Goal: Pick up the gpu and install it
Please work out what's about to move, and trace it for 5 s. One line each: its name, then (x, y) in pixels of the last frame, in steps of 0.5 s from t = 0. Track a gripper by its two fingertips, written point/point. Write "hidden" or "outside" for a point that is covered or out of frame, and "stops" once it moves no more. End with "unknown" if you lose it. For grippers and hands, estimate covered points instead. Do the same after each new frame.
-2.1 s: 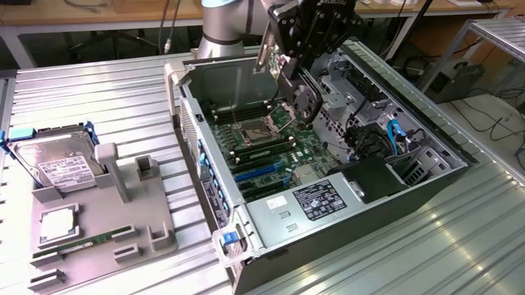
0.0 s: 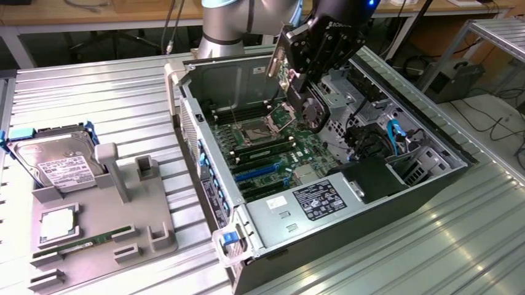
graphics card: (301, 92) (300, 92) (300, 93) (299, 94) (298, 95) (298, 97) (297, 98) (297, 100) stops
gripper: (308, 88)/(299, 90) (307, 88)/(299, 90) (306, 89)/(299, 92) (306, 91)/(300, 94) (305, 92)/(300, 96) (305, 94)/(301, 99) (304, 96)/(301, 101) (304, 97)/(302, 102) (304, 98)/(304, 104) stops

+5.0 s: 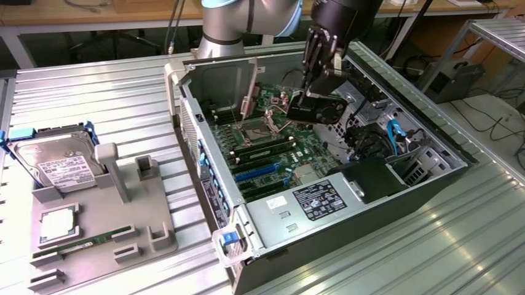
graphics card: (296, 103) (296, 105) (295, 106) (293, 108) (289, 111) (284, 115) (281, 120) (278, 125) (275, 130) (273, 134) (272, 136)
gripper: (304, 99)/(305, 105) (303, 99)/(306, 106) (302, 100)/(306, 107) (301, 103)/(306, 109) (294, 106)/(299, 112) (290, 108)/(294, 115) (288, 112)/(293, 119) (285, 117)/(290, 124) (281, 122)/(285, 129) (279, 126)/(284, 133) (279, 128)/(283, 135)

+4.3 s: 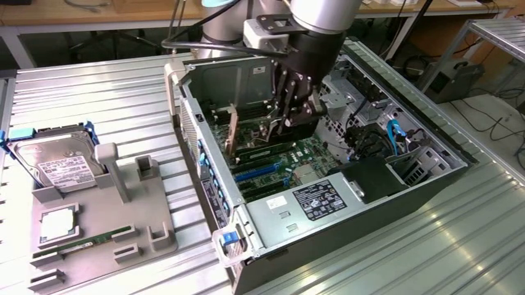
graphics card: (273, 133) (272, 135) (272, 137) (271, 138) (270, 141) (269, 143) (266, 146) (264, 150) (263, 154) (262, 157) (262, 158)
gripper: (280, 125)/(284, 132) (279, 128)/(283, 135) (279, 129)/(283, 136) (278, 132)/(282, 138) (277, 135)/(281, 142) (275, 138)/(279, 144) (273, 141)/(277, 148) (270, 146)/(274, 153) (268, 150)/(271, 157) stops

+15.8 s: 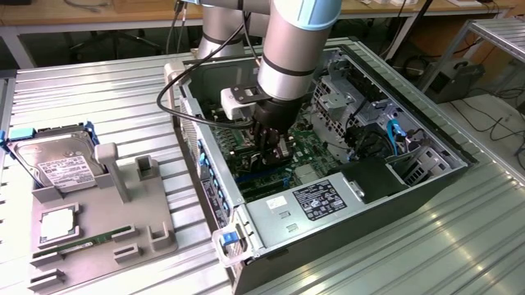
gripper: (259, 158)/(263, 166) (258, 157)/(263, 167) (259, 153)/(264, 163) (261, 145)/(266, 155) (261, 149)/(261, 149) (256, 148)/(256, 149) stops

